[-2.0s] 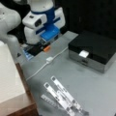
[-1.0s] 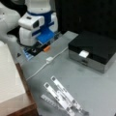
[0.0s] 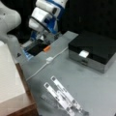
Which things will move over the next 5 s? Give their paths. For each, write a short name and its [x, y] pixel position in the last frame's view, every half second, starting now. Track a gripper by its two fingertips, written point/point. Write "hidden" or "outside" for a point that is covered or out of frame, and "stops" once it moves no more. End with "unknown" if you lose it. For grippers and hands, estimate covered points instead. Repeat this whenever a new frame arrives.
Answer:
white spiral notebook: [8, 76] [8, 76] [8, 76] [8, 76] [8, 76] [8, 76] [8, 76] [10, 73] [19, 64] [35, 55] [45, 59]
gripper: [33, 42]/[40, 43] [27, 41]/[33, 45] [15, 47]/[22, 50] [5, 53]/[14, 56] outside/[8, 58] outside/[7, 58] outside/[5, 57] [7, 55]/[8, 55] [21, 47]/[21, 47] [38, 38]/[38, 38] [51, 39]/[50, 39]

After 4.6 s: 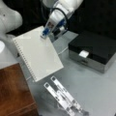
white spiral notebook: [39, 53] [47, 60] [56, 67] [58, 74] [56, 82] [54, 88] [53, 89] [53, 88] [57, 91] stops
gripper: [42, 37]/[41, 37] [52, 40]/[52, 40] [58, 49]/[57, 49] [61, 60]/[60, 60] [59, 67]/[58, 67] [55, 73]/[54, 73] [53, 73]/[52, 73] [53, 71]/[53, 71] [55, 71]/[52, 71] [58, 69]/[51, 69] [58, 60]/[55, 59]

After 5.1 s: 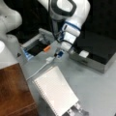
gripper: [58, 58]/[55, 57] [55, 53]/[58, 49] [53, 51]/[60, 45] [43, 48]/[51, 42] [36, 47]/[45, 41] [35, 47]/[45, 41] [36, 47]/[45, 41] [40, 49]/[45, 45] [43, 50]/[44, 49] [43, 52]/[43, 52] [44, 57]/[44, 57]

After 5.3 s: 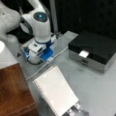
gripper: [45, 58]/[45, 58] [46, 60]/[46, 60] [46, 61]/[46, 61] [47, 61]/[47, 61] [47, 61]/[48, 61] [45, 57]/[45, 57] [46, 53]/[46, 53] [46, 49]/[46, 49] [46, 49]/[48, 47] [47, 50]/[55, 43] [57, 45]/[65, 36]

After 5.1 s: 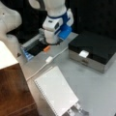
gripper: [58, 44]/[66, 35] [66, 46]/[74, 37] [73, 51]/[80, 40] [75, 54]/[82, 42] [77, 61]/[84, 48] [80, 61]/[86, 48] [81, 61]/[86, 47] [81, 61]/[85, 48] [81, 62]/[85, 48] [81, 61]/[85, 48] [83, 58]/[85, 51]

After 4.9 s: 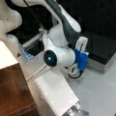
black box lid with white tab: [95, 44] [95, 44] [96, 42] [96, 40] [97, 37] [99, 33] [101, 30] [102, 29] [103, 27] [104, 26] [104, 25]
gripper: [82, 59]/[85, 50] [84, 54]/[85, 52] [85, 53]/[85, 52] [86, 49]/[86, 48] [88, 40]/[88, 39] [93, 30]/[93, 29] [95, 24]/[96, 23] [98, 18]/[98, 17] [100, 14]/[100, 13] [101, 10]/[101, 9] [102, 10]/[104, 2]

